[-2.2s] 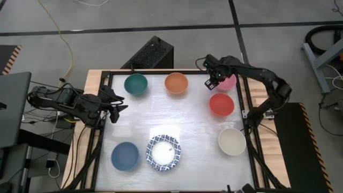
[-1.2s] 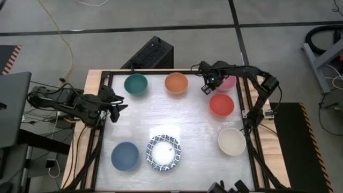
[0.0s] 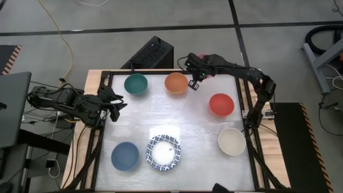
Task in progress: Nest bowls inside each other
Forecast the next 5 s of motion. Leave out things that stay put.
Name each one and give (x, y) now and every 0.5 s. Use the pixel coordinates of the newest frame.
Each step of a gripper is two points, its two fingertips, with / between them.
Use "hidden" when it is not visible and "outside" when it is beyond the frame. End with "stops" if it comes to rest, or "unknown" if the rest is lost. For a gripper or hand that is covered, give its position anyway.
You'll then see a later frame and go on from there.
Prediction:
pink bowl: (205, 66) (191, 79) (176, 92) (166, 107) (161, 124) (162, 140) (163, 143) (163, 146) (163, 148) stops
robot's right gripper: (196, 77)/(197, 77) (188, 86)/(188, 86) (181, 103)/(181, 103) (176, 120)/(175, 120) (172, 134)/(172, 134) (174, 145)/(174, 145) (177, 147)/(176, 147) stops

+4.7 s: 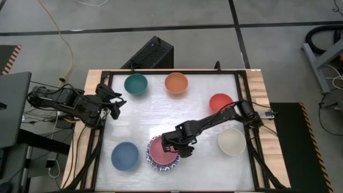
blue bowl: (125, 157) (125, 157) (125, 157) (125, 157) (125, 157) (125, 157) (125, 157) (125, 157) (124, 156) (124, 155) (127, 142)
robot's left gripper: (122, 95)/(127, 101) (122, 95)/(127, 101) (123, 95)/(127, 101) (124, 104)/(127, 111) (124, 115)/(126, 121) (118, 119)/(121, 126) (119, 133)/(122, 139) (120, 137)/(122, 143) (121, 141)/(123, 147) (121, 144)/(121, 144) (118, 137)/(118, 137)
robot's right gripper: (175, 148)/(175, 148) (176, 147)/(175, 147) (172, 147)/(169, 148) (174, 147)/(167, 146) (171, 140)/(165, 135) (172, 134)/(168, 128) (172, 133)/(169, 126) (171, 131)/(168, 124) (171, 131)/(169, 125) (170, 130)/(170, 124) (170, 125)/(171, 120)

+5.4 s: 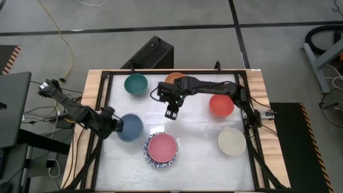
blue bowl: (130, 128) (136, 114) (141, 106) (141, 96) (143, 93) (146, 92) (148, 97) (151, 107) (158, 127) (160, 135) (162, 142)
robot's left gripper: (120, 124)/(120, 124) (126, 112)/(126, 112) (132, 104)/(132, 104) (131, 92)/(131, 92) (135, 89)/(135, 89) (135, 90)/(135, 90) (136, 92)/(139, 94) (133, 90)/(139, 94) (129, 89)/(134, 94) (128, 91)/(133, 95) (119, 86)/(124, 90)
robot's right gripper: (170, 112)/(172, 108) (162, 103)/(165, 101) (157, 94)/(160, 90) (153, 90)/(159, 83) (153, 87)/(159, 81) (156, 85)/(157, 85) (157, 90)/(157, 90) (156, 95)/(156, 95) (160, 120)/(160, 120) (162, 126)/(162, 126) (161, 129)/(161, 129)

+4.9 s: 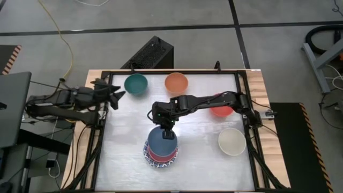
blue bowl: (162, 141) (163, 146) (164, 147) stops
dark green bowl: (136, 84) (136, 84) (136, 84) (136, 84) (136, 84) (136, 84) (136, 84) (135, 85) (132, 87) (132, 90) (139, 97)
robot's left gripper: (121, 87)/(126, 91) (119, 89)/(123, 92) (119, 90)/(123, 93) (119, 90)/(124, 93) (120, 94)/(125, 97) (127, 96)/(132, 102) (134, 93)/(136, 100) (134, 91)/(136, 97) (135, 97)/(135, 98) (135, 101)/(135, 101) (136, 113)/(136, 113)
robot's right gripper: (160, 129)/(160, 128) (161, 135)/(161, 135) (162, 134)/(162, 134) (163, 135)/(163, 135) (163, 137)/(163, 132) (161, 131)/(160, 124) (169, 129)/(168, 122) (169, 130)/(168, 122) (170, 125)/(170, 118) (171, 105)/(173, 99) (168, 96)/(170, 90)

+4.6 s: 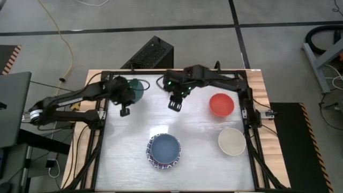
dark green bowl: (132, 91) (141, 99) (144, 95) (148, 91) (151, 91) (154, 91) (157, 92) (160, 94) (163, 100) (166, 126) (167, 140)
robot's left gripper: (135, 103)/(135, 103) (136, 110)/(136, 110) (136, 100)/(136, 100) (142, 94)/(142, 94) (146, 94)/(146, 94) (148, 93)/(148, 93) (154, 97)/(153, 98) (147, 91)/(146, 96) (131, 82)/(135, 89) (125, 82)/(128, 87) (124, 82)/(128, 87)
robot's right gripper: (172, 100)/(174, 95) (167, 95)/(168, 90) (165, 83)/(168, 78) (160, 83)/(164, 78) (158, 83)/(163, 77) (163, 86)/(166, 83) (168, 85)/(168, 85) (168, 85)/(168, 85) (167, 92)/(167, 91) (163, 114)/(163, 114) (162, 129)/(162, 129)

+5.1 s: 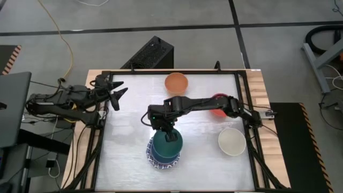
robot's left gripper: (124, 82)/(128, 87) (124, 85)/(127, 90) (120, 87)/(122, 91) (121, 93)/(123, 97) (121, 92)/(123, 96) (121, 92)/(123, 96) (121, 92)/(123, 96) (121, 92)/(123, 96) stops
robot's right gripper: (163, 131)/(163, 131) (162, 138)/(162, 138) (162, 137)/(161, 137) (160, 134)/(160, 134) (161, 136)/(161, 136) (162, 137)/(161, 135) (163, 140)/(161, 135) (164, 139)/(161, 133) (165, 110)/(165, 103) (174, 93)/(174, 86) (176, 95)/(176, 88)

